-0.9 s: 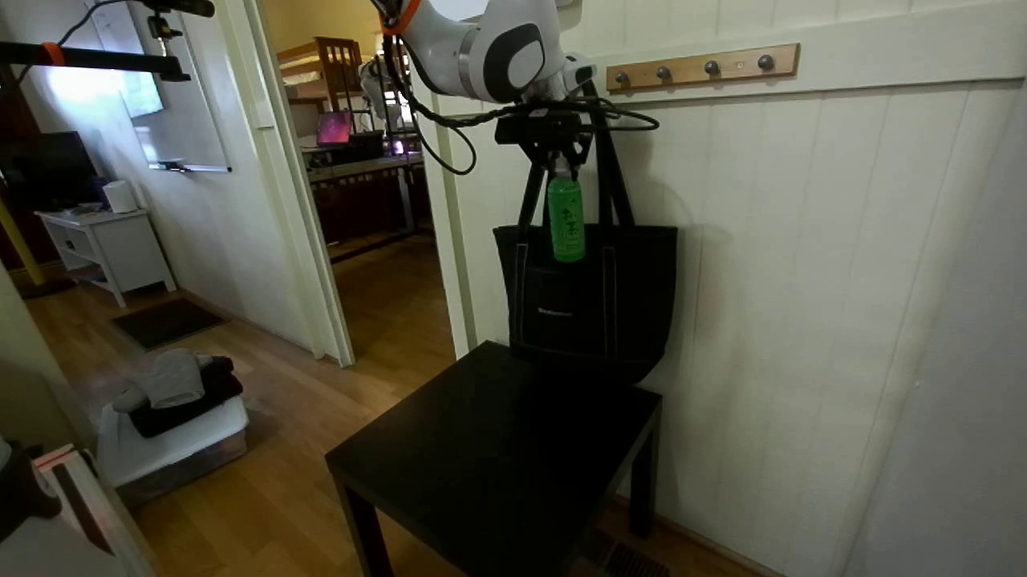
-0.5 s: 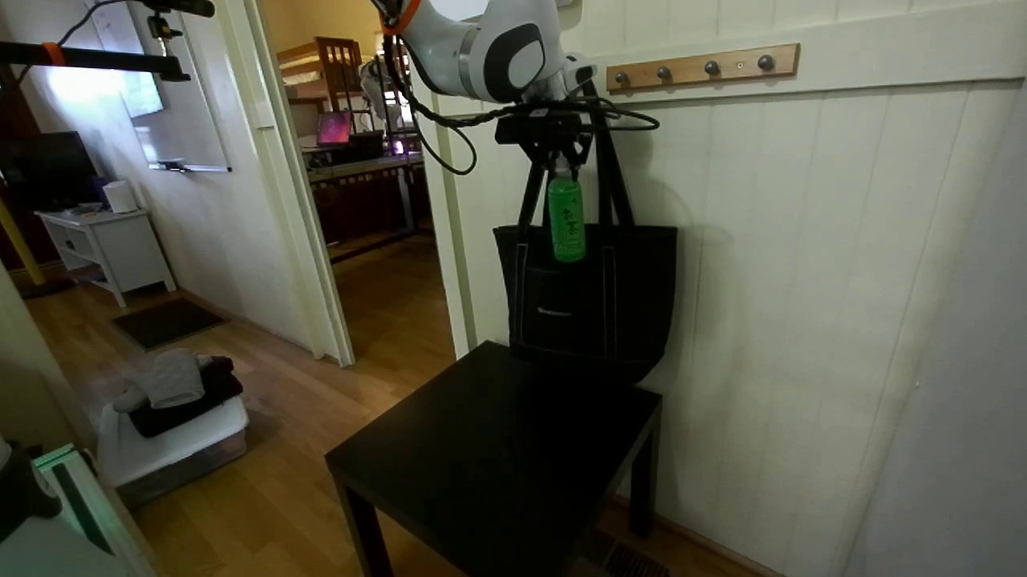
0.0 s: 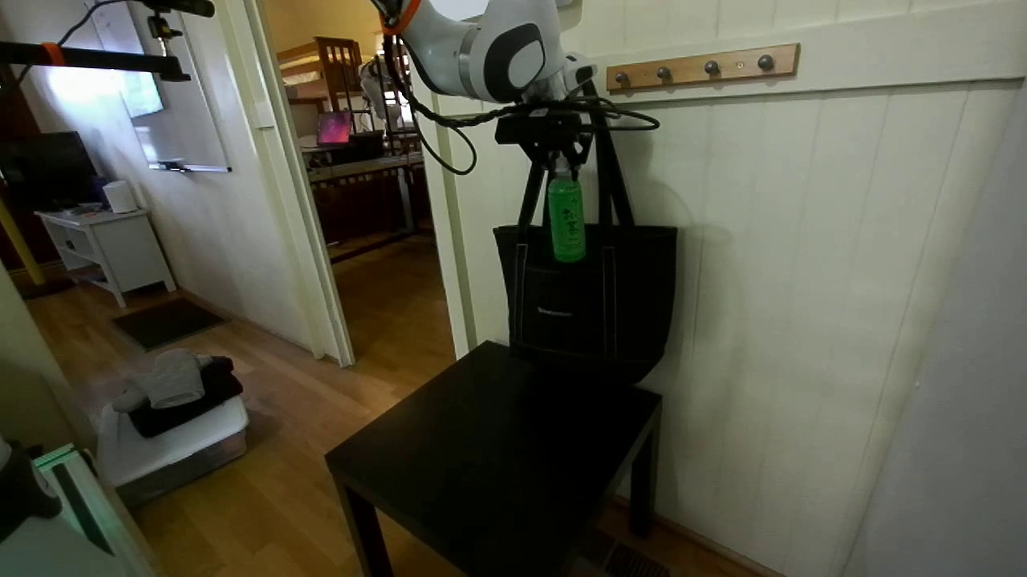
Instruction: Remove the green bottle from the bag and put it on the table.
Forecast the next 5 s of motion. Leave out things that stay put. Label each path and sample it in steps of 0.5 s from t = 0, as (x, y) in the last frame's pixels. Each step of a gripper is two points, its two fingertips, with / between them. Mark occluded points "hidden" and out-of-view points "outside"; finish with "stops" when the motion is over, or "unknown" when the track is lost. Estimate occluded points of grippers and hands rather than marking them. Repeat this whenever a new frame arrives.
green bottle: (566, 213) (566, 213) (551, 213) (545, 217) (526, 234) (520, 260) (516, 284) (515, 291) (514, 301) (506, 323) (488, 342)
gripper: (575, 177)/(556, 178) (575, 177)/(556, 178) (558, 178)/(539, 178) (557, 179)/(538, 180) (535, 199)/(517, 199) (529, 226)/(512, 224) (524, 248)/(507, 245) (525, 257)/(508, 254) (524, 264)/(507, 261) (517, 289)/(501, 285) (493, 311)/(477, 305)

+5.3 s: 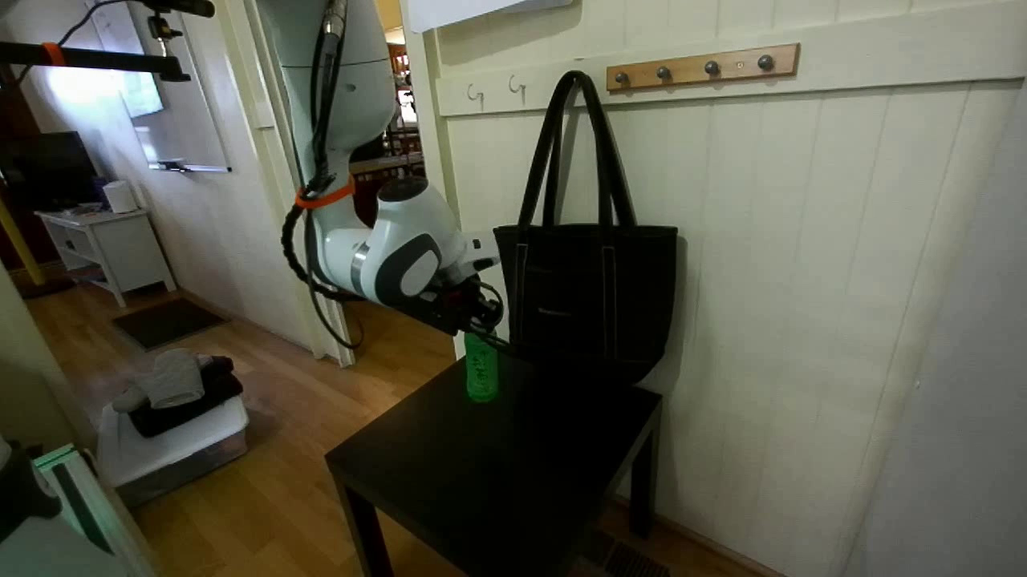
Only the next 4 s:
green bottle: (481, 357) (488, 381) (493, 395) (496, 403) (496, 408) (496, 412) (491, 418) stops
gripper: (490, 327)/(474, 321) (499, 349)/(484, 341) (503, 361)/(488, 353) (506, 369)/(491, 362) (506, 374)/(492, 366) (508, 377)/(492, 369) (518, 376)/(487, 359) (520, 361)/(488, 346) (513, 339)/(481, 325)

